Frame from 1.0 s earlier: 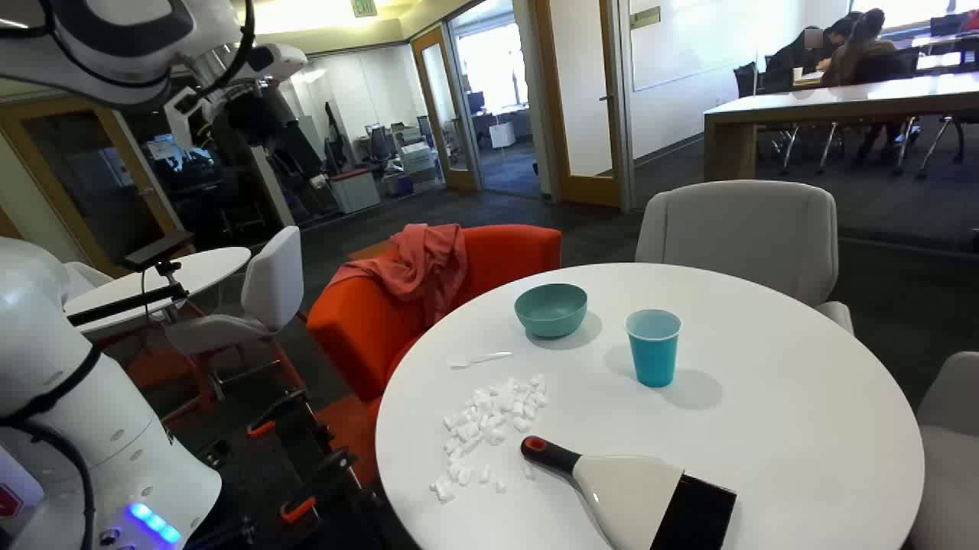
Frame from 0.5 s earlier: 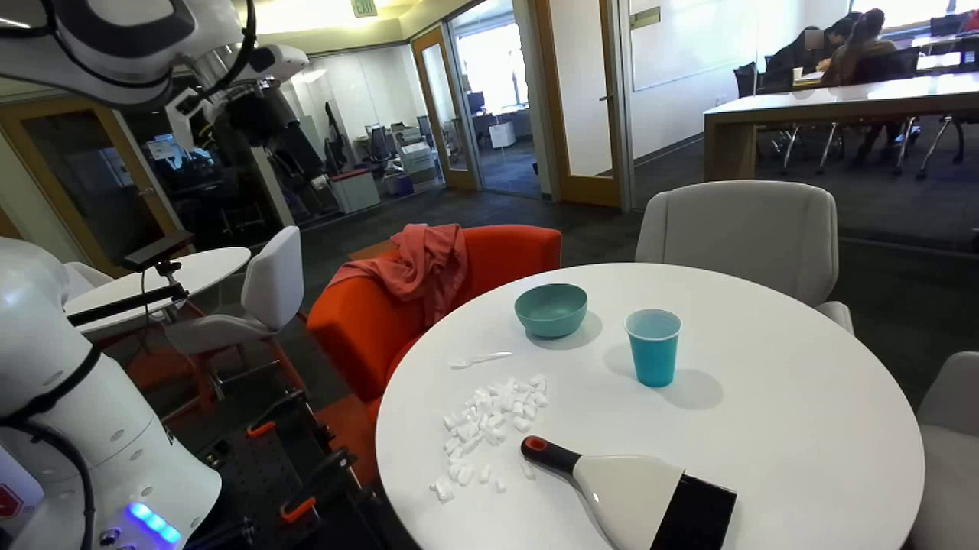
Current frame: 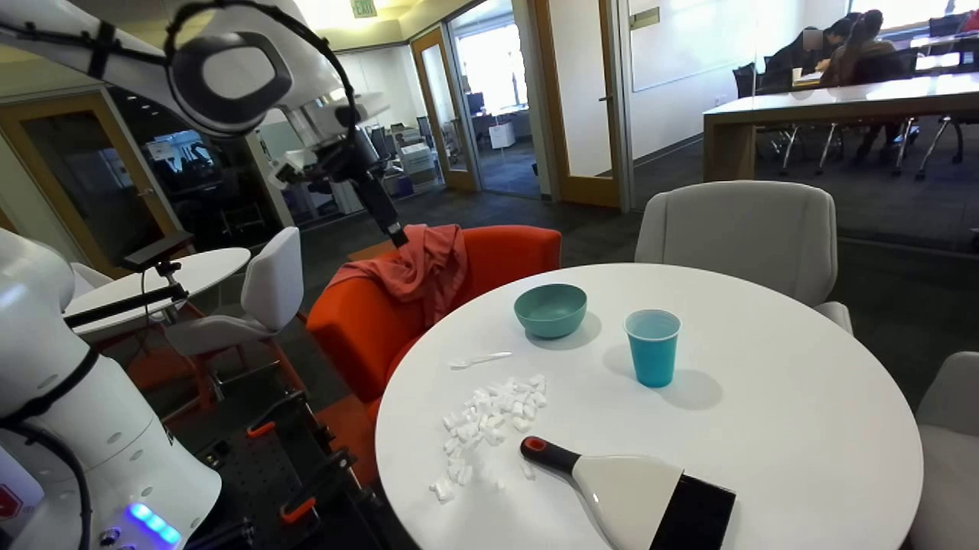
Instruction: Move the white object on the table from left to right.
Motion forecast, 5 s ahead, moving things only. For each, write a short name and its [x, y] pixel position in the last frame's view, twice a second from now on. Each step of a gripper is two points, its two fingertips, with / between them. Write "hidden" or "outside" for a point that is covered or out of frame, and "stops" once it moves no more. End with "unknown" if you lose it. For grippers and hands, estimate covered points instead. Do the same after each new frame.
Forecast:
white plastic fork: [480, 359] [480, 359] [480, 359] [480, 359] [480, 359] [480, 359] [480, 359] [480, 359] [482, 358] [506, 348] [522, 349]
gripper: [404, 241]/[391, 230] [430, 281]/[418, 262] [449, 274]/[439, 253] [480, 310]/[475, 284] [483, 340]/[477, 317] [482, 347]/[475, 325] [486, 355]/[479, 332] [485, 361]/[481, 348] [486, 359]/[485, 357] [508, 349]/[507, 347] [527, 353]/[527, 350]

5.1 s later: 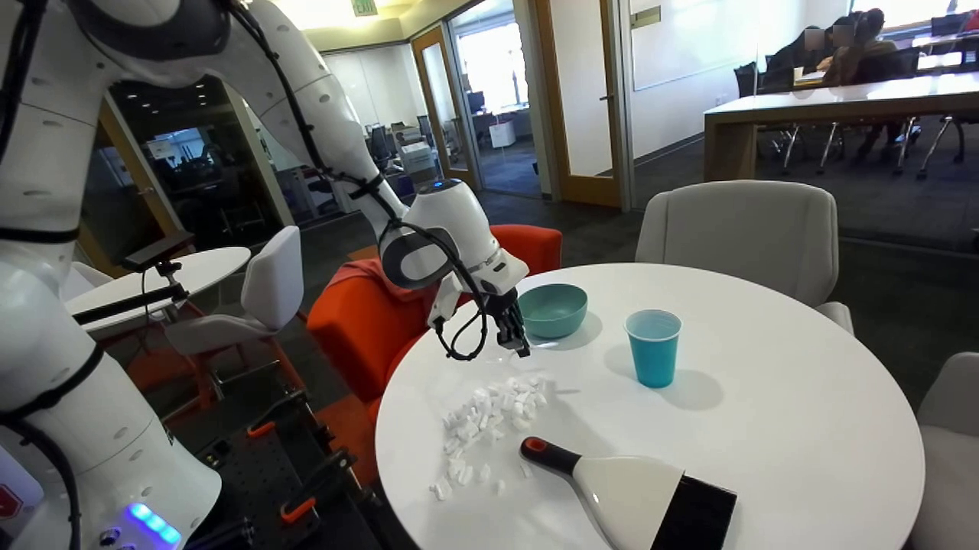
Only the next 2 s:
white plastic fork: [525, 350] [616, 375] [699, 410] [725, 436] [731, 451]
gripper: [527, 354]/[527, 351] [616, 373]/[617, 369] [715, 424]/[718, 419] [714, 436]/[725, 423] [694, 427]/[725, 389]

